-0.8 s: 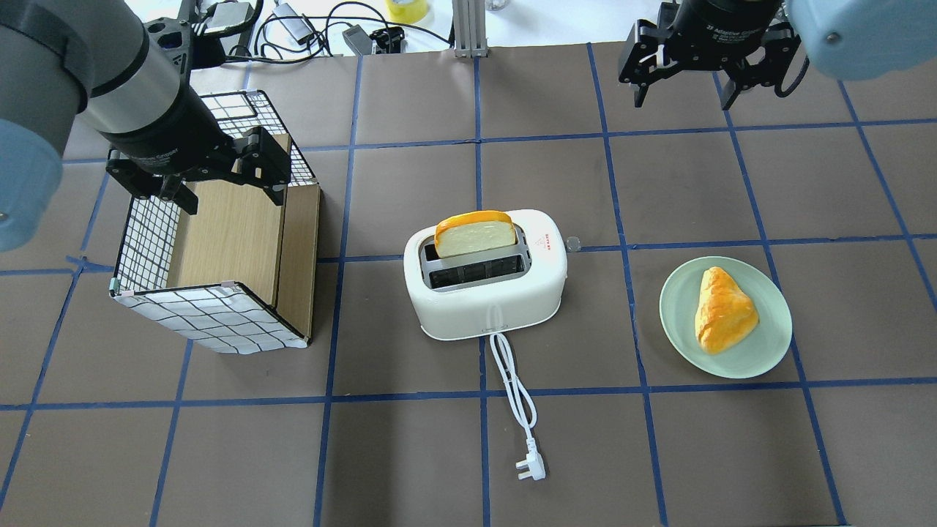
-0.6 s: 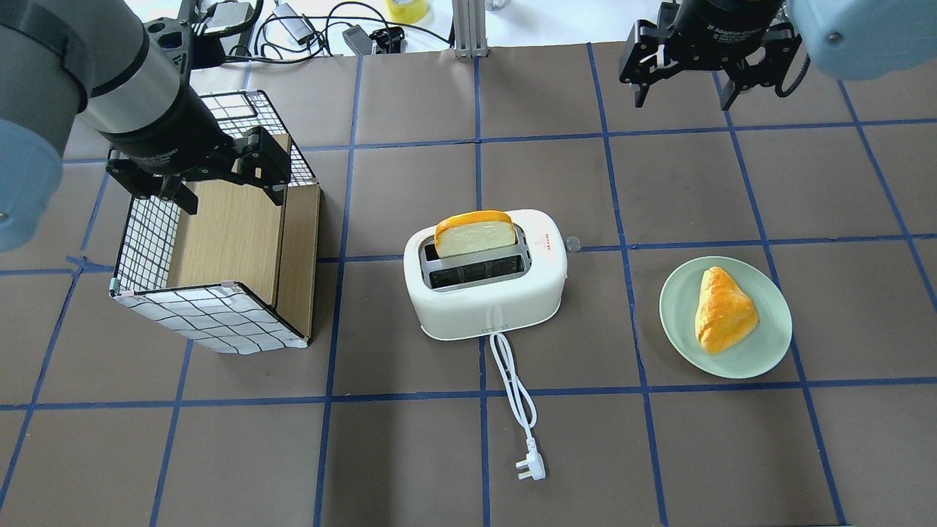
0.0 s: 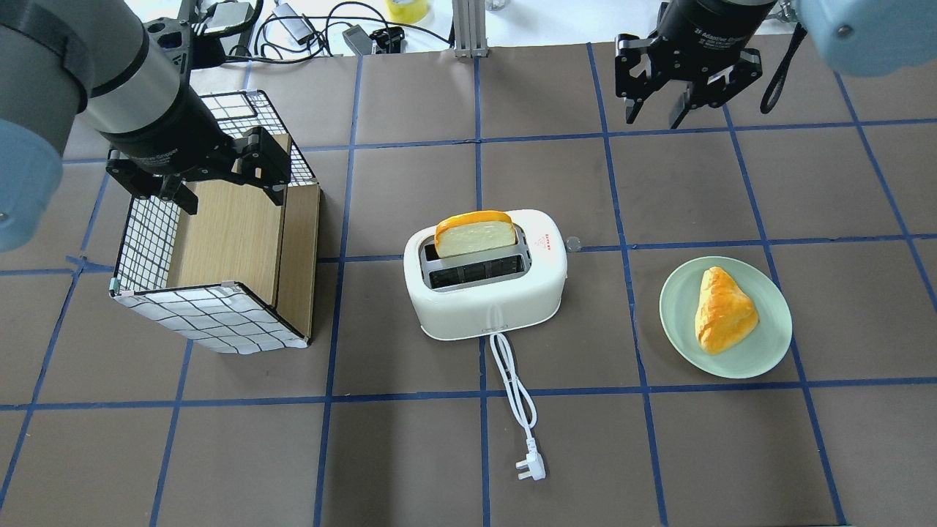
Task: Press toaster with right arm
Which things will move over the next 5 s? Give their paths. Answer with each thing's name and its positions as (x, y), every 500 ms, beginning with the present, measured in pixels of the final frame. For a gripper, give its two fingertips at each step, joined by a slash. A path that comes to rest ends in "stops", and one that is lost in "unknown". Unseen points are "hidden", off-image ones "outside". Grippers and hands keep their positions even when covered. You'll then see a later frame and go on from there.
robot's right gripper: (627, 119)/(674, 125) (628, 143)/(629, 143) (604, 182)/(604, 183) (589, 221)/(589, 221) (578, 241)/(579, 241) (574, 240)/(574, 240) (573, 240)/(573, 240) (572, 243)/(572, 243) (572, 246)/(572, 246) (575, 242)/(575, 243) (602, 214)/(603, 214)

